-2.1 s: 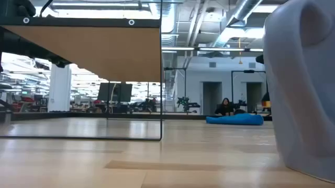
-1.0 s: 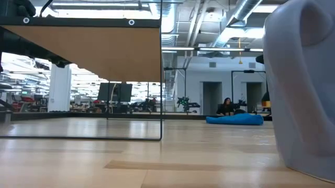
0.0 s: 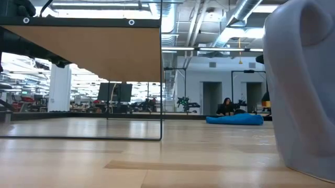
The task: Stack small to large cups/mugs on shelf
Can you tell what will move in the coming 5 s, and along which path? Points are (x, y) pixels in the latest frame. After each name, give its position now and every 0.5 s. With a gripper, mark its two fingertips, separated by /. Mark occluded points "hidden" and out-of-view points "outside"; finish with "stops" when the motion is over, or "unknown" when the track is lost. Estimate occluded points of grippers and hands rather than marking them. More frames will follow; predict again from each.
robot's left gripper: (91, 60)/(91, 60) (91, 60)/(91, 60) (91, 60)/(91, 60) (91, 60)/(91, 60) (91, 60)/(91, 60) (91, 60)/(91, 60) (92, 60)/(92, 60) (92, 60)/(92, 60) (92, 59)/(92, 59) (92, 60)/(92, 58) (84, 38)/(81, 35)

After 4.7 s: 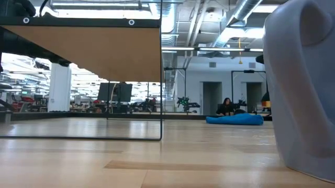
robot's left gripper: (92, 57)/(90, 55) (81, 19)/(77, 14) outside (30, 19)/(22, 11) (9, 27)/outside (2, 23)/outside outside outside outside outside outside

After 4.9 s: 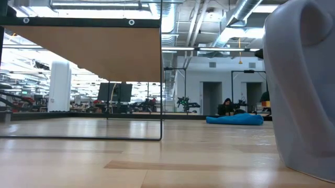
light gray mug: hidden hidden hidden hidden hidden hidden hidden hidden hidden (51, 4) (76, 1)

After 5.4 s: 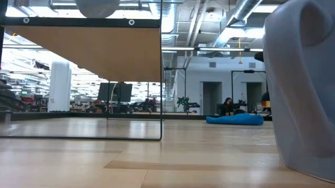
light gray mug: (97, 3) (120, 5) (111, 6) (103, 7) (103, 6) (102, 6) (99, 6) (95, 6) (97, 6) (108, 6) (100, 5)
robot's left gripper: outside outside (85, 4)/(85, 4) (76, 11)/(76, 11) (74, 11)/(76, 10) (77, 12)/(81, 11) (66, 5)/(77, 3) outside outside outside outside

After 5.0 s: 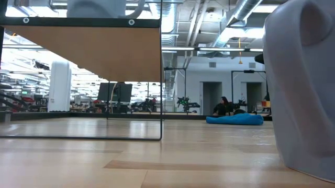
light gray mug: (100, 5) (100, 5) (109, 5) (110, 5) (114, 5) (117, 5) (117, 6) (112, 6) (107, 7) stops
robot's left gripper: outside outside outside outside outside (95, 10)/(105, 7) (92, 11)/(103, 9) (77, 8)/(89, 7) outside/(80, 0) (70, 1)/(83, 1) outside

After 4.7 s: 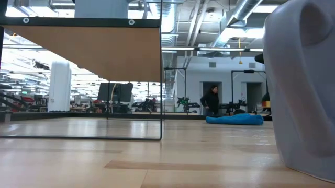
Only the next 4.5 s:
robot's left gripper: (71, 1)/(83, 1) outside outside (111, 9)/(116, 9) (86, 13)/(88, 12) (80, 20)/(80, 20) (76, 31)/(76, 31) (76, 31)/(77, 31) (77, 31)/(77, 31) (75, 39)/(75, 39)
robot's right gripper: (256, 66)/(255, 68) (256, 66)/(255, 68) (256, 67)/(255, 68) (255, 68)/(255, 69) (261, 38)/(260, 40) (264, 10)/(263, 11) (248, 16)/(247, 18) (253, 15)/(252, 17) (228, 25)/(227, 30) (202, 12)/(203, 29)

